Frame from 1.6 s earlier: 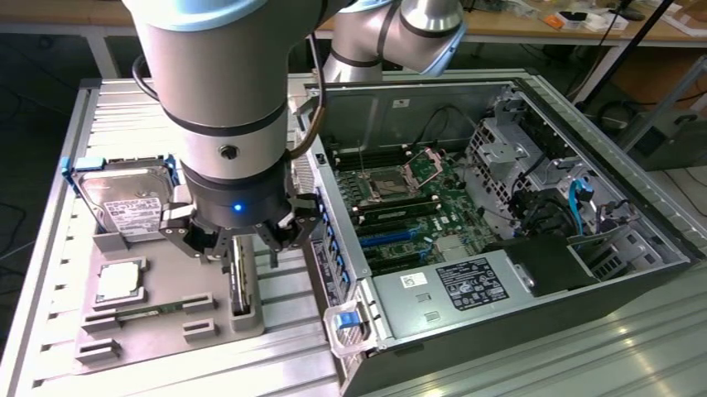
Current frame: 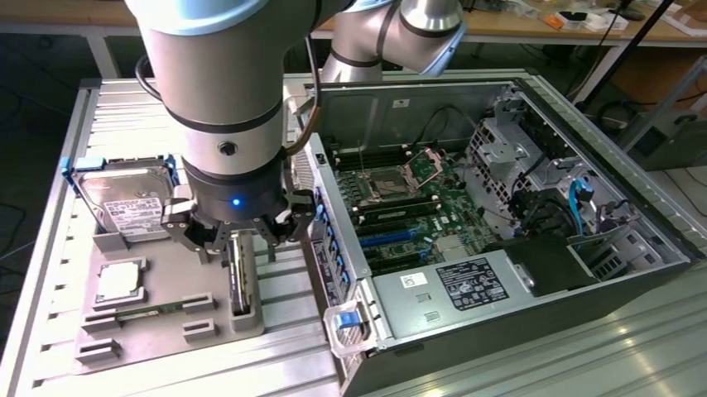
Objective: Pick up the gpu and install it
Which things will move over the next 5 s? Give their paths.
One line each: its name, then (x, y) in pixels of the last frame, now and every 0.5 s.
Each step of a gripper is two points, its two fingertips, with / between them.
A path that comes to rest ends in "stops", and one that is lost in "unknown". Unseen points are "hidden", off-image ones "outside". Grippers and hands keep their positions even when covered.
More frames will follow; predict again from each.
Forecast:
gripper: (270, 253)/(229, 258) (269, 253)/(229, 257) (269, 254)/(229, 258) (269, 255)/(229, 260) (268, 257)/(229, 261) (268, 257)/(229, 261) (268, 258)/(230, 262) (268, 258)/(229, 262) (264, 254)/(226, 258) (260, 251)/(222, 255) (256, 250)/(218, 254)

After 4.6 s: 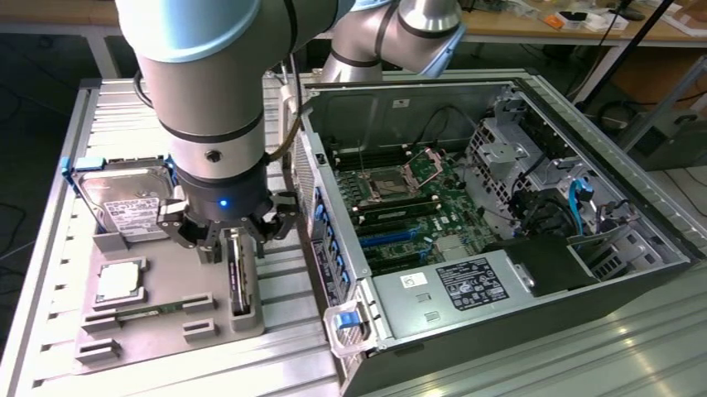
gripper: (259, 250)/(221, 254) (255, 250)/(218, 254) (253, 252)/(216, 256) (253, 255)/(216, 258) (253, 255)/(217, 259) (253, 256)/(217, 260) (253, 256)/(217, 260) (250, 256)/(220, 260) (242, 258)/(228, 259) stops

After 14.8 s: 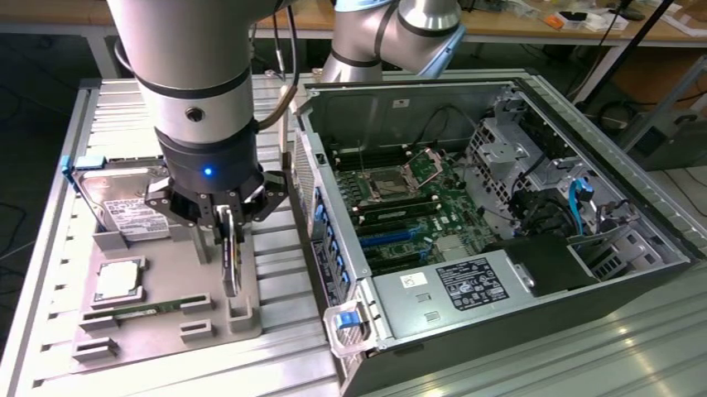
gripper: (238, 234)/(222, 235) (238, 233)/(222, 235) (238, 232)/(222, 233) (237, 230)/(222, 232) (237, 228)/(221, 230) (237, 226)/(221, 227) (236, 224)/(220, 226) (236, 223)/(220, 225) stops

